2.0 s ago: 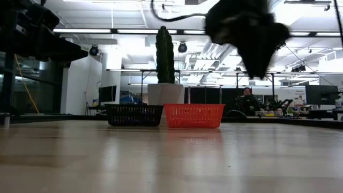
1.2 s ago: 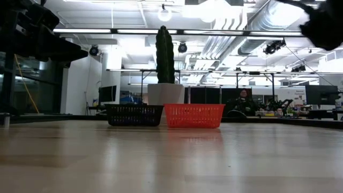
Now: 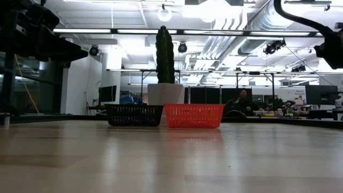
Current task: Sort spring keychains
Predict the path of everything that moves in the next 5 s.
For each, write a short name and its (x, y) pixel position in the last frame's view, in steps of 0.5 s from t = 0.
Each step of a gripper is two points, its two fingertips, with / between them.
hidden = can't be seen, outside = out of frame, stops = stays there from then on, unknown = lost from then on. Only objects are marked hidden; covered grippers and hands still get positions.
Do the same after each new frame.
red spring keychain: hidden hidden hidden (341, 137) (271, 101) (206, 71) (194, 81) (195, 100) (195, 118) (195, 122) (195, 122)
robot's right gripper: outside outside outside outside (273, 104)/(273, 104) (202, 72)/(202, 72) (195, 69)/(195, 69) (196, 95)/(197, 95) (199, 101)/(202, 101) (201, 92)/(209, 92) (241, 78)/(250, 78)

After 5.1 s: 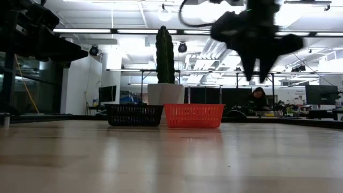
purple spring keychain: hidden hidden hidden hidden hidden hidden (303, 101) (205, 68) (160, 79) (138, 100) (137, 117)
robot's right gripper: (251, 81)/(260, 83) outside outside outside outside outside (272, 92)/(273, 93) (195, 59)/(196, 60) (149, 75)/(150, 75) (132, 93)/(133, 93) (129, 90)/(140, 95)

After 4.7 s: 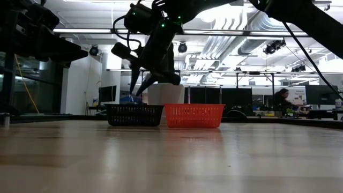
robot's right gripper: (131, 92)/(135, 94) (126, 87)/(140, 93) (143, 67)/(157, 71) (202, 42)/(214, 43) (308, 51)/(323, 54) outside outside outside outside outside outside

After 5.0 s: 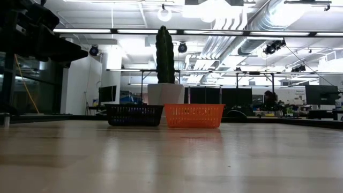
purple spring keychain: hidden hidden hidden (262, 6) hidden hidden (147, 37) (135, 72) (132, 98) (131, 104) (130, 117)
robot's right gripper: outside outside outside outside outside outside (124, 24)/(125, 24) (130, 68)/(130, 68) (124, 93)/(125, 93) (124, 94)/(126, 96) (114, 89)/(124, 96)

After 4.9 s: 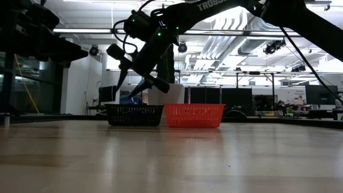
robot's right gripper: (117, 90)/(126, 96) (95, 72)/(104, 82) (109, 37)/(111, 48) (207, 44)/(206, 50) (260, 32)/(254, 39) (274, 43)/(267, 49) (285, 47)/(277, 52) (277, 50)/(271, 54) stops

